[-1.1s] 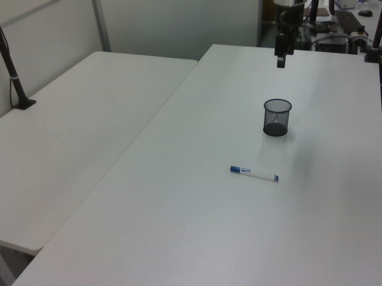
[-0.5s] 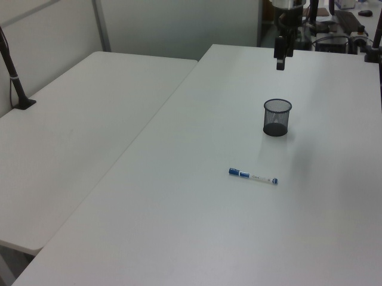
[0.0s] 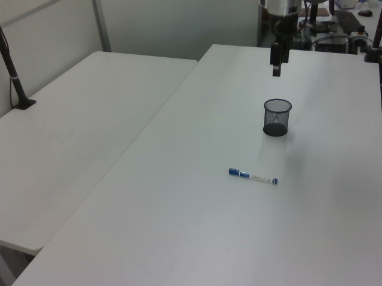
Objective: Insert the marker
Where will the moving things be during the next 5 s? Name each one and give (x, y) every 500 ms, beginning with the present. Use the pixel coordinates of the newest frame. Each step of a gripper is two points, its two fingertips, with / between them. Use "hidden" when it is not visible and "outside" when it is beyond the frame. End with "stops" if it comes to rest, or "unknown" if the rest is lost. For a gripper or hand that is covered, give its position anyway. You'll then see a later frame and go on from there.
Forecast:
blue and white marker: (253, 176) (253, 176) (253, 176) (253, 176) (248, 163) (242, 116) (258, 81) (266, 91) (273, 101) (276, 112) (276, 112)
gripper: (284, 64)/(277, 76) (267, 102)/(263, 116) (250, 142)/(245, 159) (245, 167)/(239, 181) (240, 170)/(238, 174) (229, 103)/(226, 105) (253, 74)/(250, 77) (259, 86)/(256, 88) (263, 93)/(260, 97) (264, 84)/(254, 96) (270, 81)/(260, 96)

